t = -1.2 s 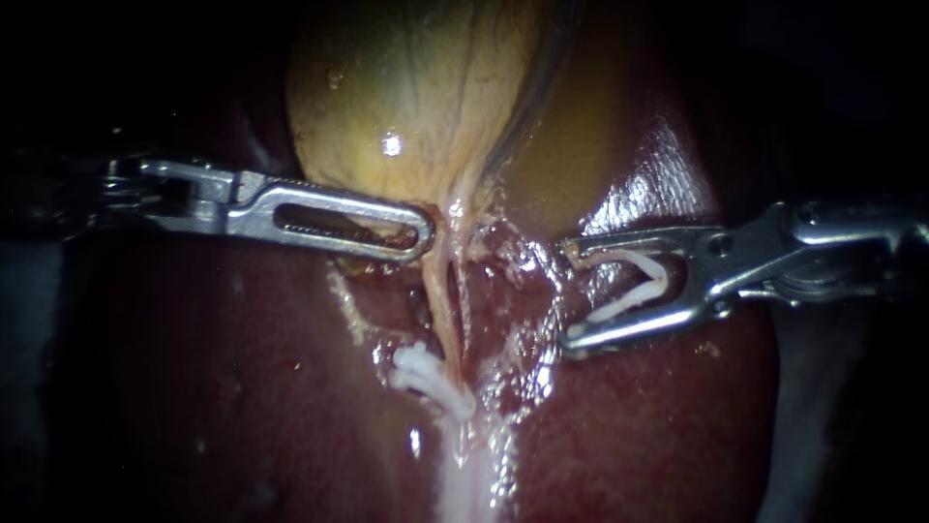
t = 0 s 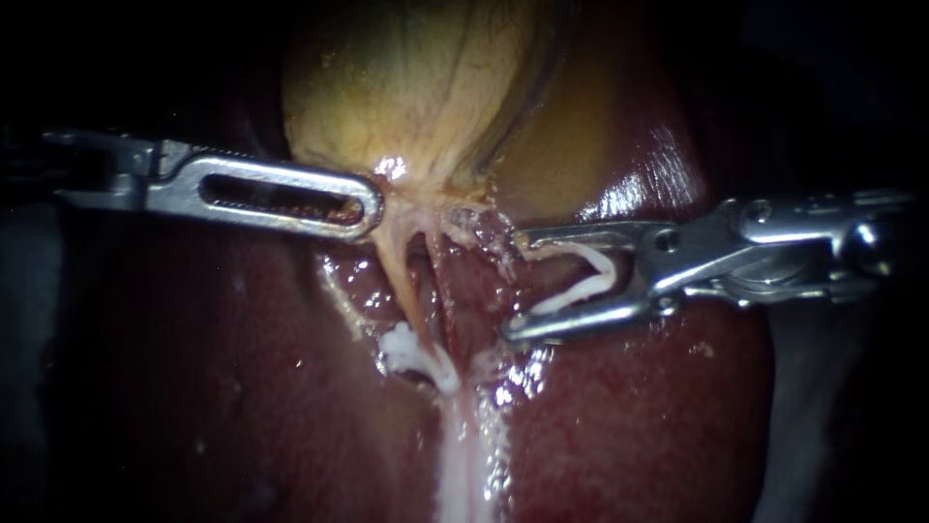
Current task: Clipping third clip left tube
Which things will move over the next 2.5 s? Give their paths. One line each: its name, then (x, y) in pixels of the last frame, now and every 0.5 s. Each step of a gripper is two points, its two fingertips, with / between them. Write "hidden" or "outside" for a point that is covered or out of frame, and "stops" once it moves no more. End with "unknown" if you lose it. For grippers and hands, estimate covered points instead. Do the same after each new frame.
white surgical clip: (569, 280) (480, 288) (417, 298) (392, 297) (386, 288) (383, 283)
right gripper: (515, 238)/(502, 333) (435, 248)/(413, 341) (375, 265)/(351, 349) (346, 272)/(327, 341) (334, 270)/(319, 323) (327, 269)/(315, 312)

